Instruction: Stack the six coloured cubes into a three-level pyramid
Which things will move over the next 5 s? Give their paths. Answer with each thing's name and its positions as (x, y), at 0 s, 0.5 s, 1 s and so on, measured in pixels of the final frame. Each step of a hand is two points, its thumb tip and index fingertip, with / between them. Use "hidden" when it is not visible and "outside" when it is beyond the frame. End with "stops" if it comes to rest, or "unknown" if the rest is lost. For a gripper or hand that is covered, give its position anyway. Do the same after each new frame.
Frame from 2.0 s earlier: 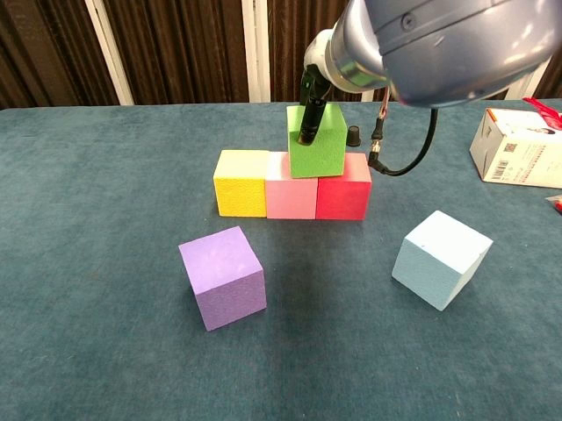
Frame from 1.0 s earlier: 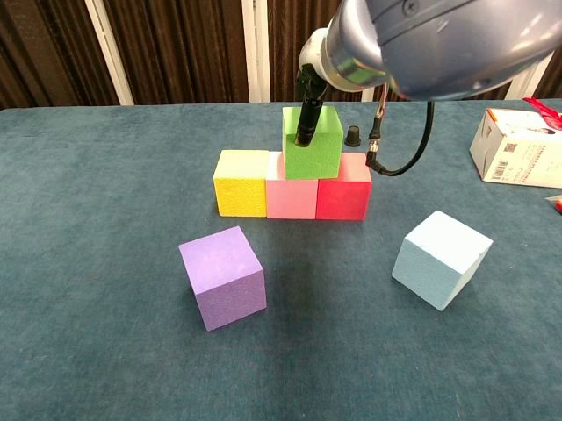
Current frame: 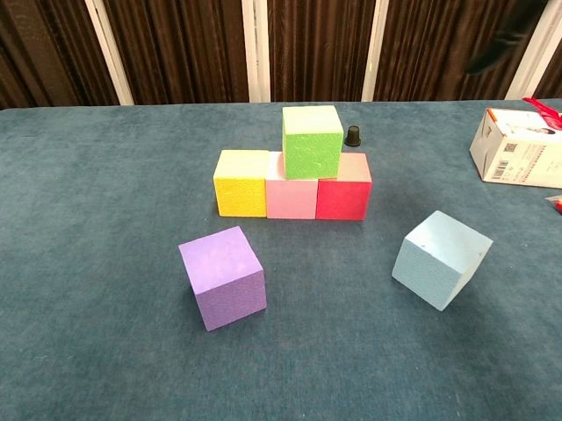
purple cube: (224, 277) (224, 277) (224, 277) (224, 277) (224, 277) (224, 277) (225, 276) (227, 274) (232, 268) (221, 256) (114, 175)
left robot hand: outside outside (0, 162)/(53, 88) (64, 211)/(162, 135) (130, 262)/(230, 192) (168, 293)/(267, 229) (191, 300)/(281, 243) (200, 297)/(282, 248) (207, 289)/(268, 253) (192, 279)/(259, 242) (92, 197)/(150, 150)

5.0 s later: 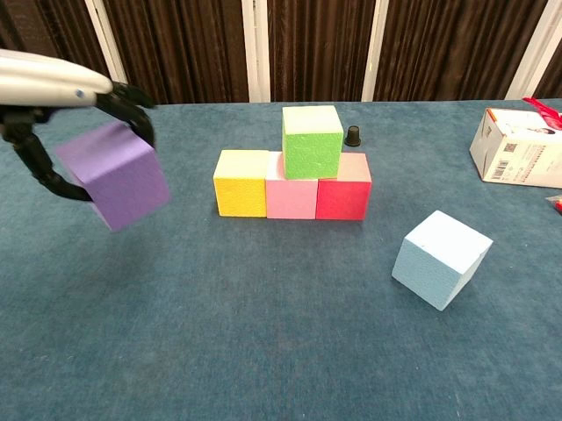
purple cube: (114, 175) (73, 149) (86, 152) (90, 160) (105, 185) stops
left robot hand: (92, 197)/(150, 150) (66, 171)/(102, 124) (90, 172)/(110, 128) (94, 178)/(112, 136) (77, 189)/(102, 136) (64, 140)/(96, 76) (53, 155)/(122, 96) (2, 172)/(67, 116) (0, 161)/(21, 101) (17, 162)/(62, 106) (48, 175)/(93, 124)

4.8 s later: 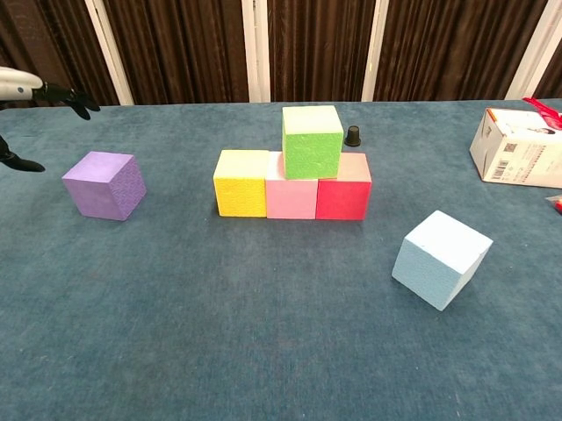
purple cube: (105, 185) (105, 185) (105, 185) (105, 185) (105, 185) (102, 183) (107, 151) (136, 114) (175, 110) (211, 128) (226, 130)
left robot hand: (42, 169)/(89, 118) (56, 182)/(99, 133) (71, 191)/(109, 145) (84, 190)/(115, 152) (87, 187)/(112, 156) (86, 185)/(108, 156) (89, 150)/(111, 119) (120, 114)/(136, 80) (163, 109)/(172, 74) (203, 128)/(207, 94) (221, 130)/(223, 97)

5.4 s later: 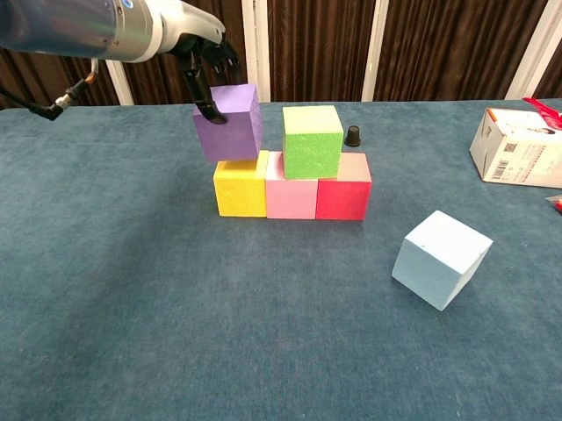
purple cube: (228, 123) (236, 128) (243, 133) (250, 137) (254, 140) (256, 137) (254, 140) stops
left robot hand: (225, 121)/(226, 89) (233, 126)/(233, 96) (241, 130)/(240, 100) (248, 135)/(247, 105) (253, 138)/(252, 108) (254, 136)/(256, 105) (251, 136)/(254, 107) (252, 138)/(257, 106) (254, 140)/(261, 103) (247, 139)/(254, 102) (251, 143)/(255, 107)

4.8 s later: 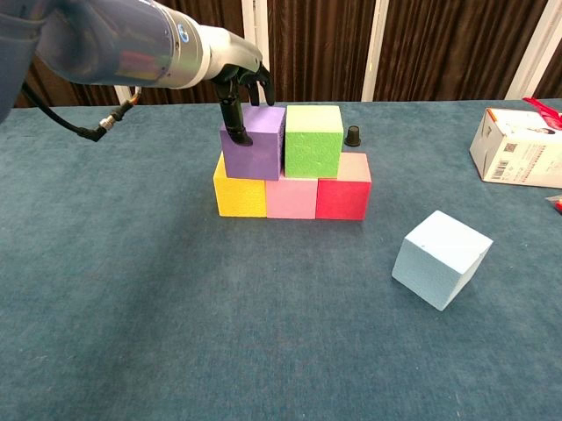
left robot hand: (250, 144)/(256, 106) (253, 141)/(255, 109) (256, 134)/(257, 103) (253, 135)/(253, 104) (254, 136)/(253, 105) (255, 138)/(255, 107) (256, 138)/(256, 106) (256, 138)/(257, 107) (257, 139)/(259, 105) (258, 139)/(261, 101) (261, 122)/(271, 64)

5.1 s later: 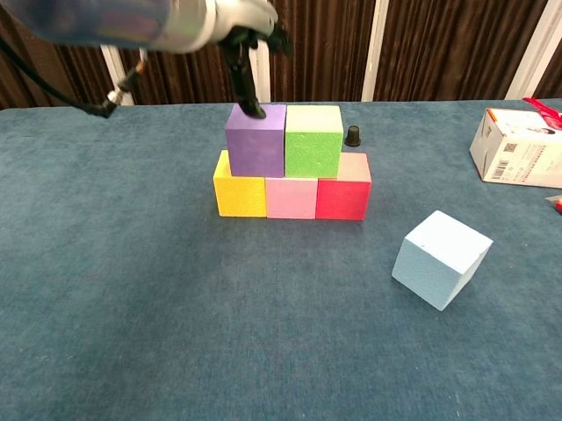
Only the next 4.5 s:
light blue cube: (441, 260) (441, 260) (441, 260) (441, 260) (441, 260) (441, 260) (441, 260) (439, 257) (441, 256) (465, 242)
right robot hand: outside outside outside (560, 257)/(507, 157) (550, 285)/(440, 189) (502, 281)/(402, 198) (482, 277)/(395, 213) (468, 274)/(397, 222) (470, 271)/(409, 229) (496, 256)/(435, 213)

